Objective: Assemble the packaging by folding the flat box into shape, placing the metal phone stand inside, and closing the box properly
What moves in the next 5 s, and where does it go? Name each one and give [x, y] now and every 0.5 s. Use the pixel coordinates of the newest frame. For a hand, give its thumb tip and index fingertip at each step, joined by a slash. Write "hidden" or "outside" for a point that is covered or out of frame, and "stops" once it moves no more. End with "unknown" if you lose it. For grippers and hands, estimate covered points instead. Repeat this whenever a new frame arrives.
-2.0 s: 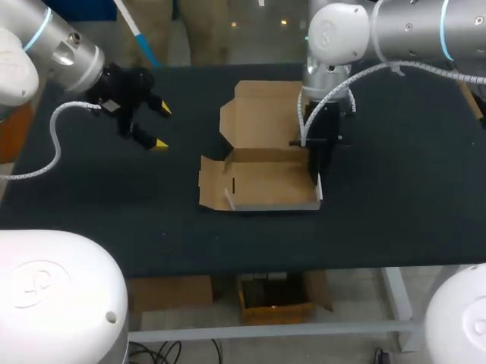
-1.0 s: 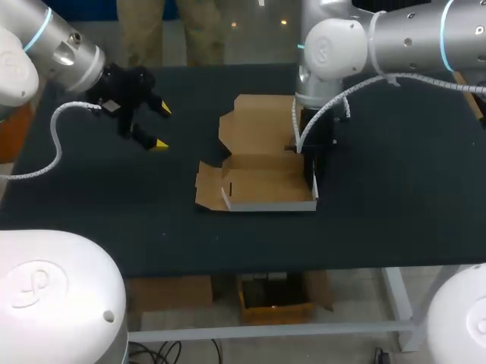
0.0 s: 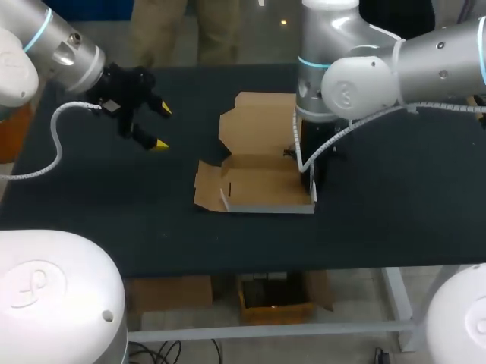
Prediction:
white and blue hockey stick: hidden hidden hidden hidden hidden hidden hidden [67, 17] [99, 32] [126, 33] [132, 33]

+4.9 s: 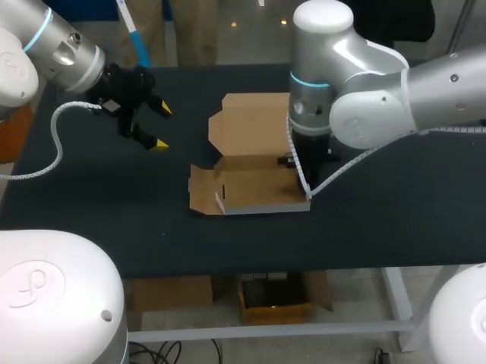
white and blue hockey stick: [134, 33] [124, 34] [133, 34] hidden hidden hidden [152, 42] [206, 36] [246, 33] [335, 30] [335, 26]
hand on the left: outside outside outside outside outside outside [152, 44]/[146, 49] [205, 35]/[198, 39] [246, 37]/[244, 44] [333, 41]/[332, 50] [330, 39]/[327, 51]
robot's left gripper: [163, 126] [163, 126] [163, 126] [161, 136] [162, 152] [169, 163] [165, 165] [170, 169] [181, 178] [192, 182] [201, 179]

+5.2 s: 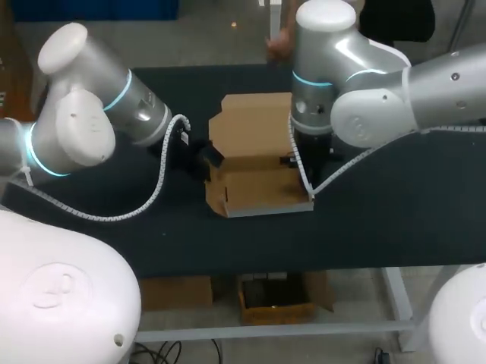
white and blue hockey stick: [275, 27] [418, 17] [305, 42] [380, 38] [420, 11] [382, 5] [252, 20] [241, 37] [247, 41] [206, 23] [241, 24]
hand on the left: [271, 44]/[273, 58] [412, 17]/[405, 24] [301, 20]/[293, 29] outside outside outside outside outside outside outside outside
hand on the right: outside outside outside [428, 7]/[435, 9] [446, 12]/[452, 17] [443, 17]/[448, 22] [432, 18]/[438, 23] [419, 17]/[423, 23] [425, 16]/[430, 21] [438, 15]/[444, 20] [433, 20]/[438, 26]
robot's left gripper: [206, 175] [218, 168] [214, 170] [182, 170] [177, 183] [190, 184] [204, 183] [220, 183] [227, 182] [226, 181] [230, 179]

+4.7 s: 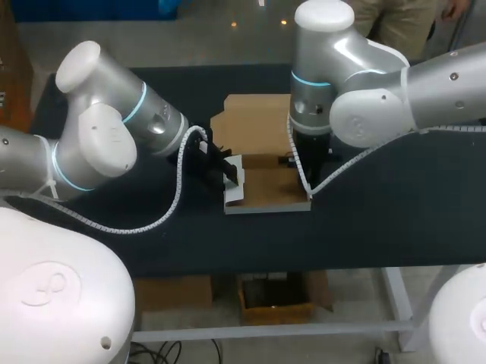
white and blue hockey stick: [169, 5] [290, 36] [262, 35] [234, 34] [216, 22] [197, 11] [179, 11] [180, 9] [239, 9] [312, 9] [294, 10]
hand on the right: [443, 15]/[450, 20] [425, 23]/[431, 30] outside outside outside outside outside outside outside outside outside
robot's left gripper: [228, 181] [228, 179] [224, 179] [224, 178] [222, 180] [220, 181] [219, 183] [217, 183] stops
robot's right gripper: [311, 187] [311, 187] [311, 187] [311, 187] [310, 187] [310, 187] [310, 187] [309, 178] [327, 172] [347, 173] [350, 174]

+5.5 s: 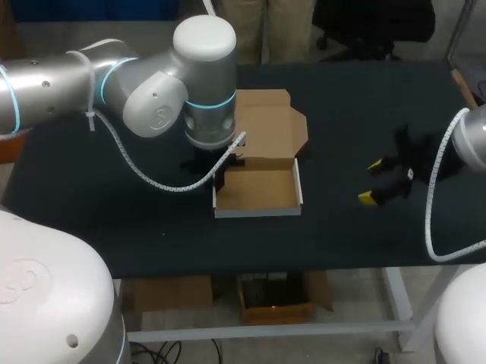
white and blue hockey stick: [210, 11] [238, 24] [284, 31] [305, 31] [288, 32] [272, 35] [344, 25] hidden hidden hidden [363, 31]
hand on the left: outside outside outside outside [267, 5]/[260, 11] [256, 4]/[248, 9] outside outside outside outside outside
hand on the right: outside outside outside [402, 3]/[410, 5] outside [374, 5]/[379, 5] [406, 10]/[413, 13] outside outside outside outside
robot's left gripper: [213, 185] [213, 185] [212, 185] [209, 184] [212, 183] [217, 182] [215, 183] [217, 181] [205, 175] [182, 176] [164, 180]
robot's right gripper: [371, 182] [379, 186] [370, 191] stops

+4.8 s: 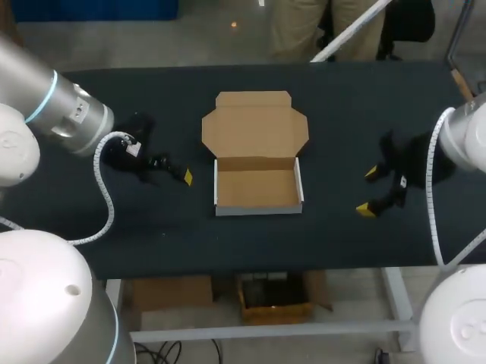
white and blue hockey stick: [352, 30] [376, 31] [390, 30] stops
robot's left gripper: [171, 178] [157, 182] [143, 180] [138, 171] [132, 161] [133, 159] [132, 160] [125, 161] [112, 157] [104, 155] [97, 152]
robot's right gripper: [369, 191] [369, 191] [388, 185] [419, 179] [447, 179] [455, 177] [454, 173] stops

